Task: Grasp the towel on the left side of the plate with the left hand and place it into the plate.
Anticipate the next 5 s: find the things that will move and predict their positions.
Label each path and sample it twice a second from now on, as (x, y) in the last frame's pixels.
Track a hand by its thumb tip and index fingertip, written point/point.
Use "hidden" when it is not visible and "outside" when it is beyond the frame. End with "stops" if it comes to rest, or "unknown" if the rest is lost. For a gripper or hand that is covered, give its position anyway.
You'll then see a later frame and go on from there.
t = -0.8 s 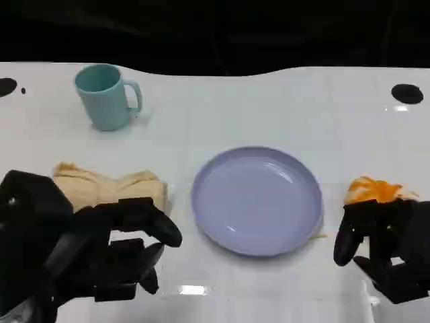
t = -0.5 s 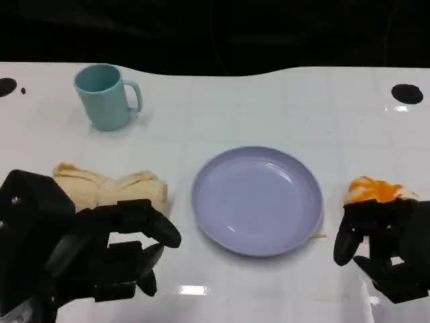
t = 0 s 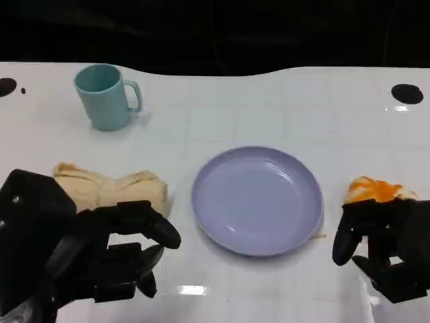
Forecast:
rolled beige towel: (105, 193) (105, 193) (105, 193) (105, 193) (104, 193) (109, 188) (145, 175) (181, 163) (225, 161) (248, 187) (248, 201)
left robot hand: (161, 247)/(177, 244) (151, 250)/(169, 220) (140, 253)/(160, 196) (132, 235)/(145, 180) (123, 218)/(131, 169) (121, 205)/(129, 172) (155, 196)/(164, 158) (188, 186)/(199, 144) (233, 185)/(242, 142) (259, 202)/(269, 149) (254, 205)/(275, 143)
right robot hand: (353, 258)/(339, 262) (351, 259)/(336, 263) (349, 260)/(334, 264) (346, 261)/(331, 266) (343, 262)/(328, 268) (341, 262)/(325, 267) (341, 262)/(326, 267) stops

